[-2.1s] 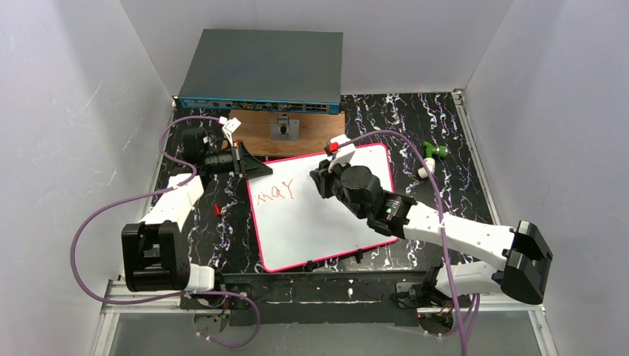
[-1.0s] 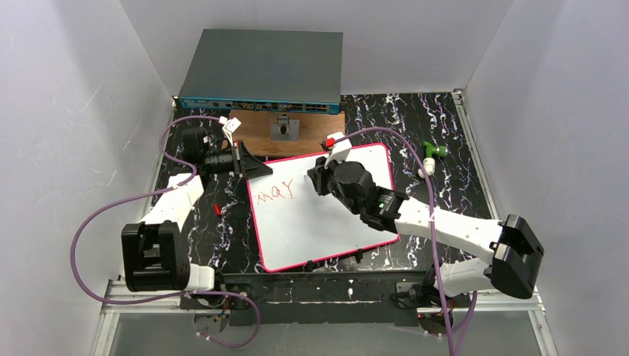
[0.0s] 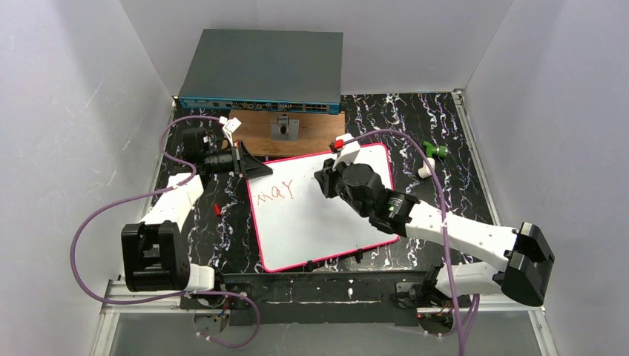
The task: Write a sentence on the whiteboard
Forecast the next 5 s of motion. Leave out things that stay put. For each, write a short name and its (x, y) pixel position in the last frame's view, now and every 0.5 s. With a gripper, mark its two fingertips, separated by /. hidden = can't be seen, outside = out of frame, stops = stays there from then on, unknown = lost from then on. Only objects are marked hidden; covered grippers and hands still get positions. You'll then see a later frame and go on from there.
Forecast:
robot's right gripper: (316, 172)/(318, 171) (310, 168)/(312, 167) (314, 173)/(316, 173) (313, 174)/(315, 173) (312, 173)/(314, 173) (316, 178)/(317, 178) (317, 175)/(319, 175) (315, 170)/(317, 170) (319, 180)/(321, 180) (315, 186)/(317, 186) (309, 180)/(311, 179)

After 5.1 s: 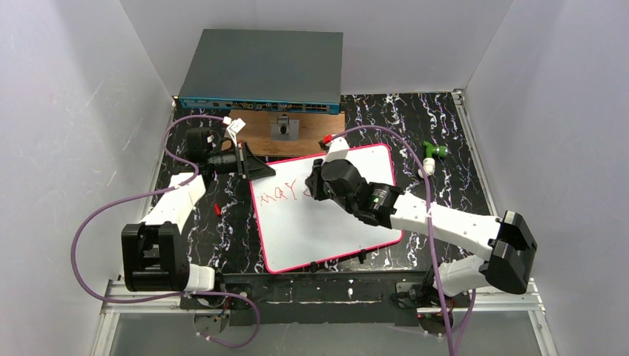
red marker pen: (313, 184) (332, 182) (337, 179) (331, 180) (327, 176) (328, 178) (329, 180) (328, 178) (327, 176) stops
robot's right gripper: (308, 179)/(310, 179) (327, 177)/(329, 177) (332, 174)/(334, 174) (325, 176)/(326, 175) (322, 171)/(324, 171) (321, 173)/(323, 172) (327, 178)/(329, 178) (326, 168)/(328, 168) (323, 167)/(325, 167) (322, 173)/(324, 173) (321, 172)/(322, 172)

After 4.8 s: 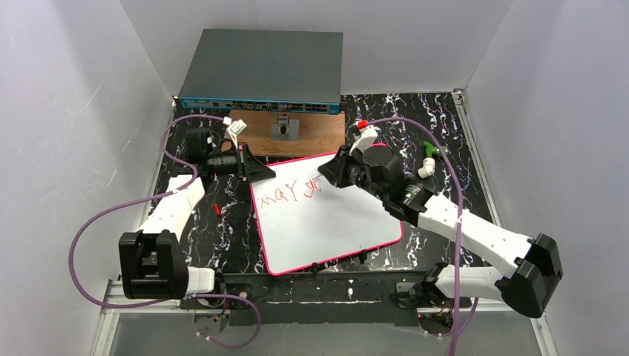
red marker pen: (323, 172) (332, 172) (332, 173) (334, 176) (338, 177) (336, 171) (340, 172) (345, 174) (344, 171) (346, 172) (348, 175)
robot's right gripper: (321, 166)/(322, 166) (329, 165)/(331, 165) (328, 168)/(330, 167) (329, 170)/(331, 170) (334, 176)/(336, 176) (334, 163)/(335, 163) (339, 175)/(341, 174) (343, 175)/(345, 175) (340, 165)/(342, 165) (340, 163)/(342, 163) (347, 175)/(349, 175)

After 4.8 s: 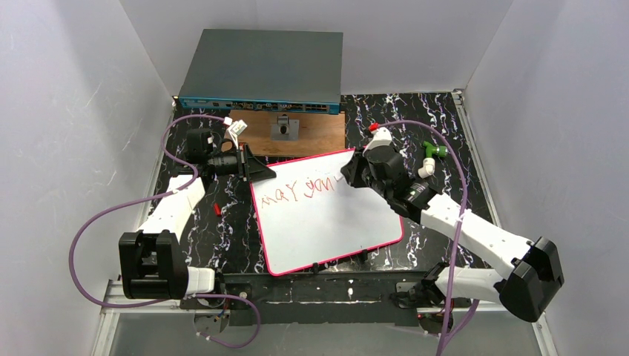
red marker pen: (347, 173) (350, 178) (348, 176) (344, 172) (346, 169) (353, 166) (361, 166) (365, 173) stops
robot's right gripper: (343, 168)/(345, 168) (347, 175)/(349, 175) (340, 167)/(342, 167) (340, 165)/(342, 165) (342, 162)/(344, 162) (346, 163)/(348, 163) (361, 157)/(363, 157) (371, 172)/(373, 171) (365, 173)/(367, 172) (361, 170)/(363, 169) (360, 167)/(362, 167)

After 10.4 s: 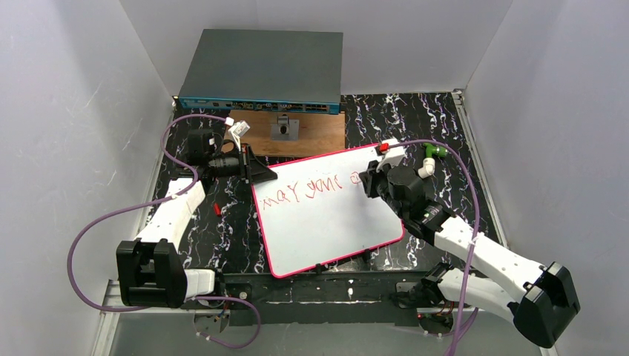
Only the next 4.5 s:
red marker pen: (367, 179) (367, 174) (366, 167) (366, 166) (370, 175) (374, 173) (375, 169) (375, 167) (373, 168) (373, 173)
robot's right gripper: (362, 173)/(364, 172) (365, 167)/(366, 166) (361, 158)/(363, 158) (361, 155)/(363, 154) (368, 172)/(369, 172) (371, 167)/(373, 167) (374, 161)/(376, 161) (369, 160)/(371, 159) (366, 161)/(368, 160) (369, 167)/(371, 166)

